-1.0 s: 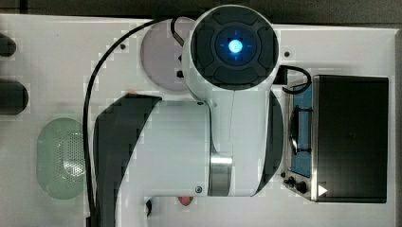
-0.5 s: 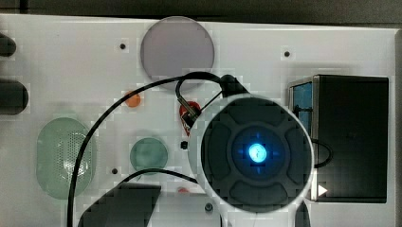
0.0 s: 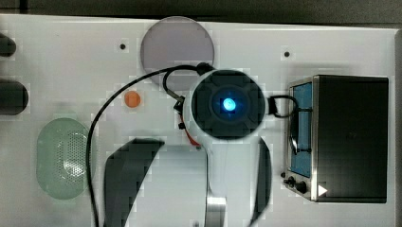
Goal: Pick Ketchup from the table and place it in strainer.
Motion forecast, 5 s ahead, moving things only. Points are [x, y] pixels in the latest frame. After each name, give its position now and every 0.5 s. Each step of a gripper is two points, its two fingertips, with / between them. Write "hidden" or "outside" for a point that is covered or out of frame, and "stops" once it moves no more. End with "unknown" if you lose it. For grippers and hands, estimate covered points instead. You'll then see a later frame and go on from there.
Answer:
red ketchup bottle: [195, 128] [195, 128] hidden hidden hidden [195, 127] [194, 125] [160, 125] [111, 137] [74, 152] [66, 151]
gripper: [225, 135]/[191, 114] [218, 135]/[186, 133] [214, 122]/[185, 127] [209, 128]/[183, 133] [211, 134]/[188, 138] [208, 132]/[190, 135] [210, 131]/[190, 135] [180, 126]/[155, 131] [118, 152]/[95, 156] [81, 161]/[58, 162] [73, 162]/[50, 160]

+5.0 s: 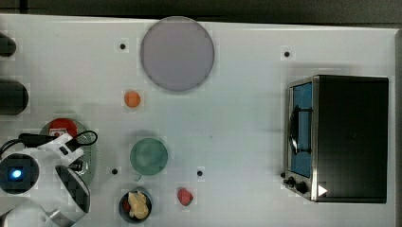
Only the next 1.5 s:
gripper: [73, 162]/[50, 160] [86, 159]/[56, 157] [91, 152]/[59, 146] [109, 135]/[73, 117]

